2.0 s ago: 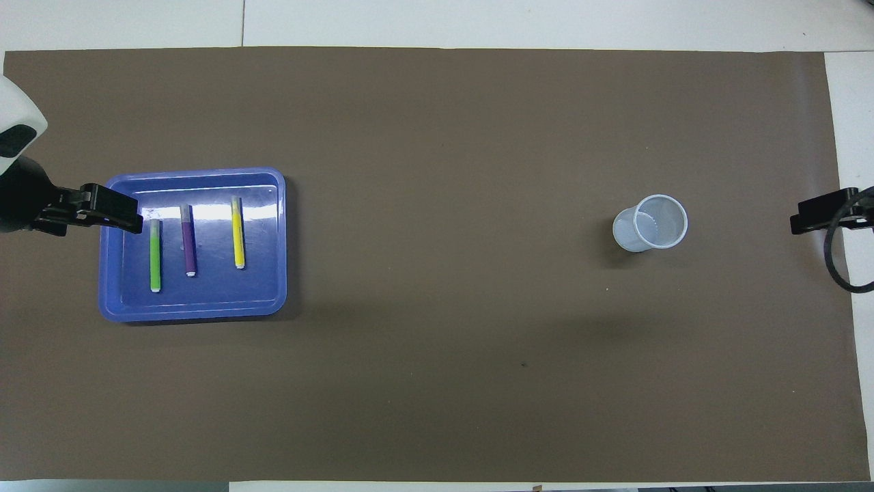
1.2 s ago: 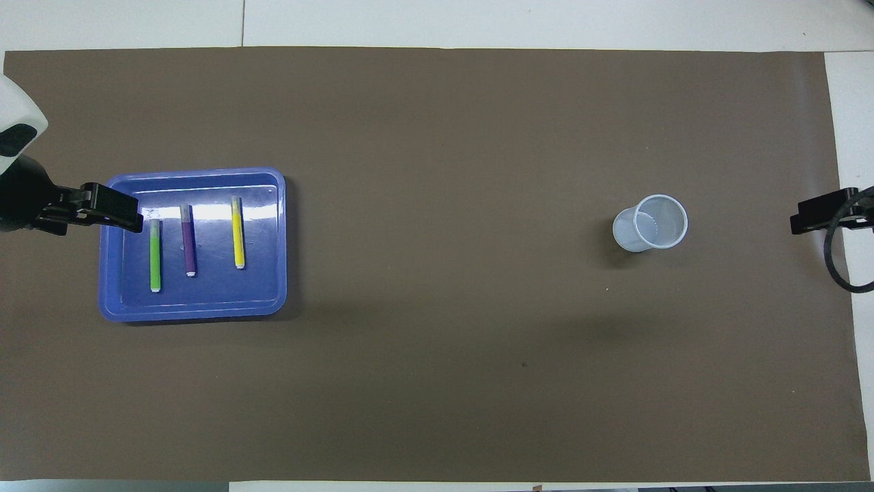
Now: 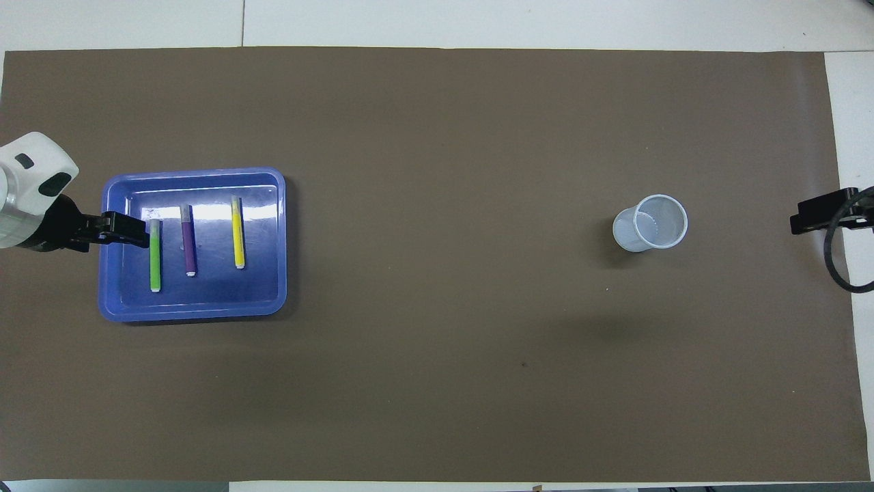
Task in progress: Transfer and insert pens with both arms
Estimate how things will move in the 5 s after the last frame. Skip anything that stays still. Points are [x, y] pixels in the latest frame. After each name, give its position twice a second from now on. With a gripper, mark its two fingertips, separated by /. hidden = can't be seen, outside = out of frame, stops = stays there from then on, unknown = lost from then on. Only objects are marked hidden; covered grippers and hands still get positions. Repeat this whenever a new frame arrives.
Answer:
green pen: [156, 256] [156, 256] [156, 256] [156, 256] [154, 256] [151, 252] [140, 240] [208, 227] [312, 222] [392, 231] [433, 236]
robot's left gripper: [143, 240]/[86, 244] [160, 252]/[114, 256] [169, 249]/[132, 251] [168, 247]/[139, 249] [159, 246]/[151, 247] [156, 243]/[147, 244] [141, 229]/[132, 230] [210, 210]/[202, 217] [305, 212]/[301, 224] [393, 226]/[392, 238] [431, 236]/[432, 248]
robot's right gripper: outside/[798, 225] outside/[798, 225] outside/[798, 225] outside/[798, 226] [873, 229]/[797, 228] [873, 229]/[797, 229] [863, 228]/[787, 229] [798, 246]/[735, 245] [690, 247]/[649, 231] [587, 255]/[543, 225] [533, 249]/[486, 221]

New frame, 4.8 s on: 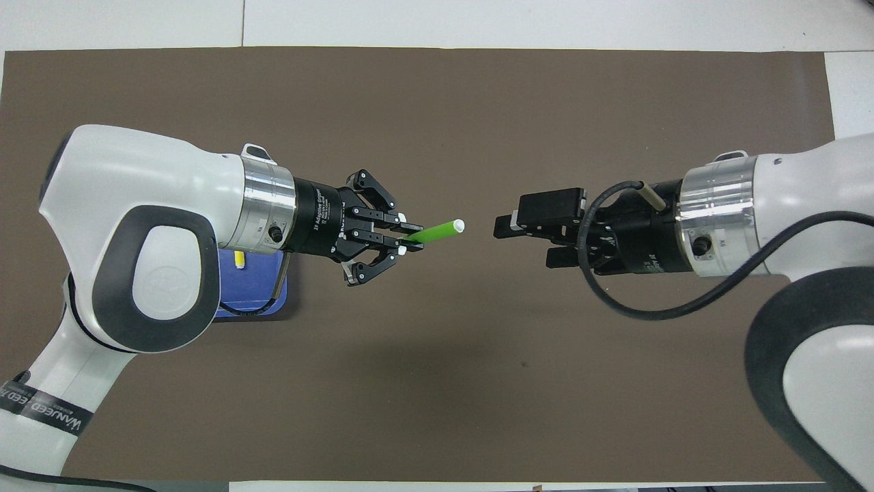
green pen: [427, 235] [438, 237] [442, 234] [440, 230] [440, 228] [440, 226] [440, 224] [450, 226] [503, 235] [649, 216] [708, 195]
robot's left gripper: [418, 231]/[418, 243] [432, 236]/[433, 248] [429, 230]/[431, 242] [429, 225]/[430, 237] [429, 224]/[430, 236] [429, 223]/[430, 235] [428, 222]/[429, 234] [427, 213]/[430, 234] [386, 171]/[401, 239] [345, 154]/[357, 222] [322, 194]/[307, 255]
robot's right gripper: [543, 257]/[496, 229] [516, 238]/[471, 211] [505, 245]/[464, 226] [502, 233]/[469, 219] [477, 225]/[446, 213] [473, 223]/[450, 213] [466, 219]/[457, 216] [466, 220]/[457, 216] [532, 221]/[523, 221] [683, 200]/[674, 206] [730, 177]/[720, 185]

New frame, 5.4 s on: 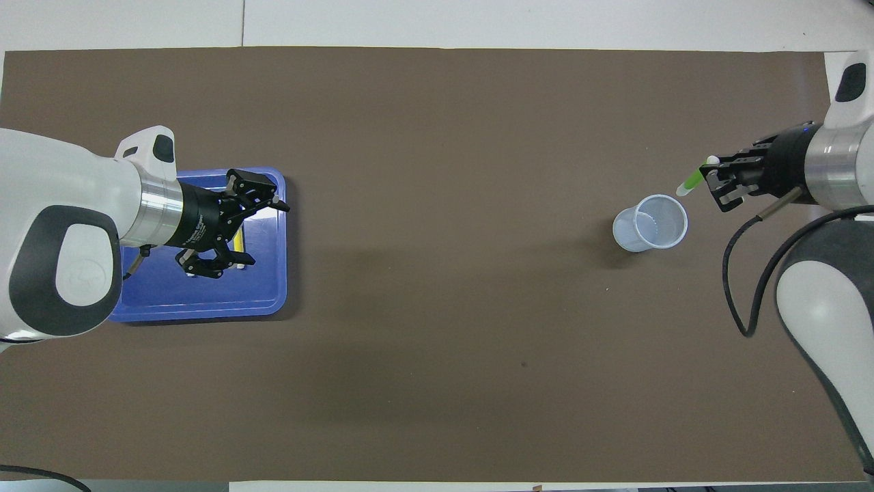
green pen: [696, 176] [675, 189] [673, 195] [671, 195] [658, 208] [645, 223] hidden hidden hidden hidden hidden
purple pen: [188, 241] [188, 241] [188, 241] [188, 241] [189, 241] [190, 241] [182, 241] [171, 241] [216, 231] [300, 217] [364, 226]
robot's left gripper: [282, 207]/[251, 255] [235, 224]/[188, 245] [217, 228]/[169, 232] [210, 228]/[172, 227] [205, 226]/[170, 223] [199, 226]/[183, 224] [194, 225]/[186, 224] [179, 224]/[171, 224] [208, 210]/[199, 214] [294, 202]/[288, 211] [354, 207]/[351, 218]
robot's right gripper: [716, 164]/[706, 171] [694, 176]/[684, 182] [692, 184]/[683, 189] [690, 184]/[681, 189] [684, 206]/[675, 210] [699, 203]/[667, 220] [704, 188]/[651, 211] [637, 224]/[583, 215] [572, 234]/[523, 203] [508, 235]/[459, 198] [476, 238]/[427, 205]

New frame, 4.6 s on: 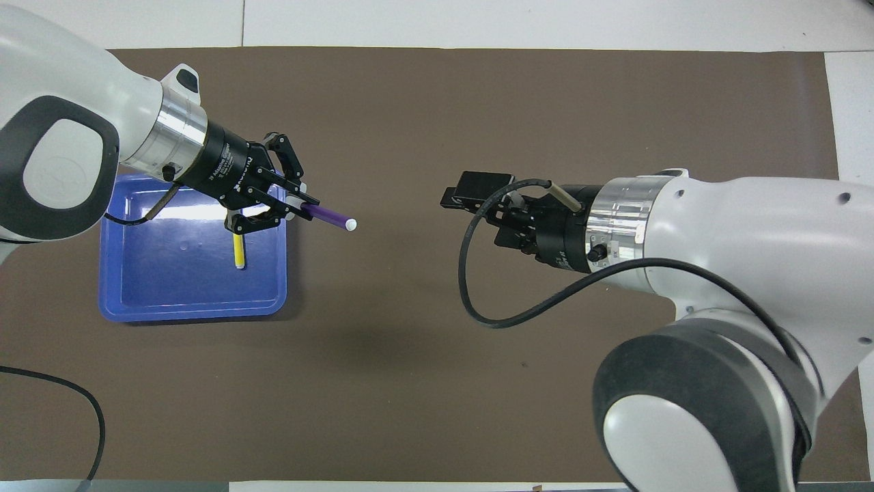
purple pen: [322, 213] [378, 230] [401, 238] [405, 240] [406, 239] [406, 238] [406, 238] [440, 236] [524, 220] [653, 196] [687, 208]
robot's left gripper: [311, 202]/[306, 213] [372, 215]/[370, 227] [394, 237]/[394, 249] [393, 235]/[394, 247] [394, 234]/[395, 246] [395, 233]/[395, 245] [396, 234]/[397, 246] [391, 212]/[394, 261] [374, 195]/[379, 263] [331, 204]/[312, 266] [298, 236]/[251, 267]
robot's right gripper: [497, 235]/[448, 199] [469, 236]/[420, 204] [453, 237]/[401, 214] [454, 246]/[408, 230] [456, 241]/[417, 226] [452, 239]/[418, 227] [436, 235]/[424, 231] [439, 234]/[429, 230] [558, 202]/[547, 201] [691, 175]/[680, 179] [705, 198]/[695, 203]

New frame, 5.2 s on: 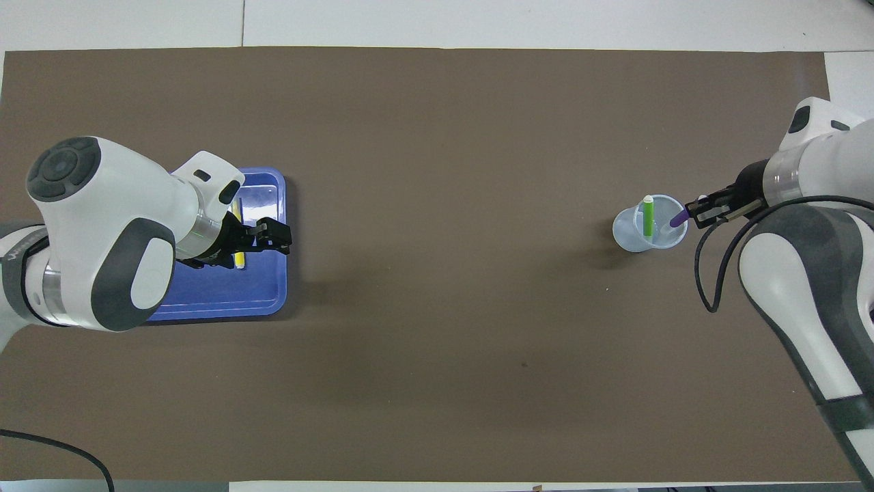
yellow pen: [238, 232] [238, 232] [238, 232] [240, 233] [237, 231] [225, 224] [258, 218] [324, 216] [362, 220] [377, 227] [378, 227]
robot's left gripper: [284, 247]/[233, 261] [262, 242]/[214, 241] [264, 241]/[224, 238] [250, 237]/[235, 236] [244, 236]/[236, 235] [225, 228]/[216, 229] [263, 211]/[254, 217] [331, 212]/[326, 223] [373, 214]/[370, 226] [380, 221]/[379, 234] [380, 219]/[380, 232]
robot's right gripper: [699, 204]/[690, 209] [696, 210]/[675, 218] [695, 194]/[644, 212] [604, 213]/[556, 198] [533, 222]/[491, 182] [481, 214]/[438, 169] [479, 207]/[437, 162] [469, 204]/[426, 162] [439, 213]/[396, 179] [431, 222]/[392, 205] [426, 228]/[392, 215]

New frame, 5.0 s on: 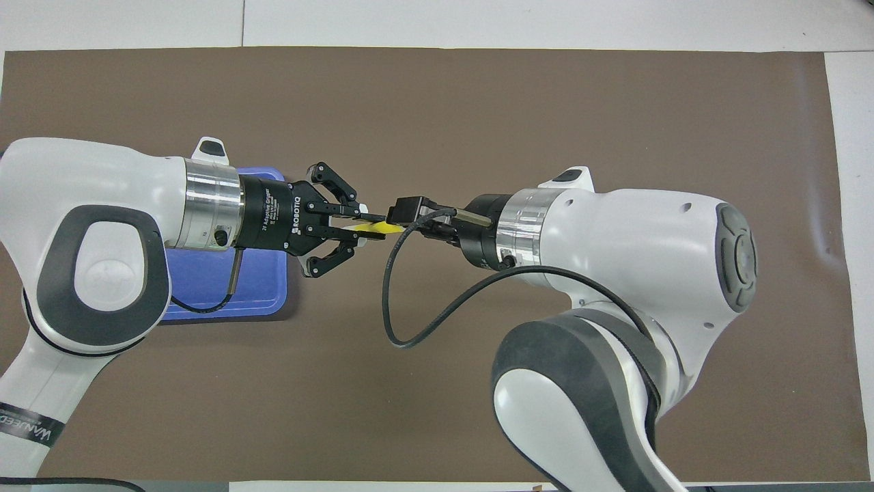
yellow pen: [378, 227] [378, 224] [378, 223] [378, 223] [381, 223] [408, 221] [544, 198] [662, 182] [676, 198] [672, 216] [661, 227]
robot's left gripper: [380, 219]/[380, 232] [380, 217]/[379, 229] [380, 216]/[380, 229] [379, 216]/[379, 228] [380, 216]/[380, 229] [379, 204]/[379, 239] [367, 184]/[366, 255] [364, 183]/[361, 253] [363, 191]/[351, 258] [307, 206]/[269, 257] [184, 225]/[117, 246]
robot's right gripper: [426, 228]/[392, 215] [416, 234]/[385, 223] [413, 235]/[383, 226] [412, 229]/[387, 221] [402, 226]/[392, 223] [422, 224]/[413, 221] [591, 186]/[581, 187] [687, 169]/[677, 174] [701, 190]/[691, 195] [700, 210]/[691, 215] [727, 195]/[684, 216]

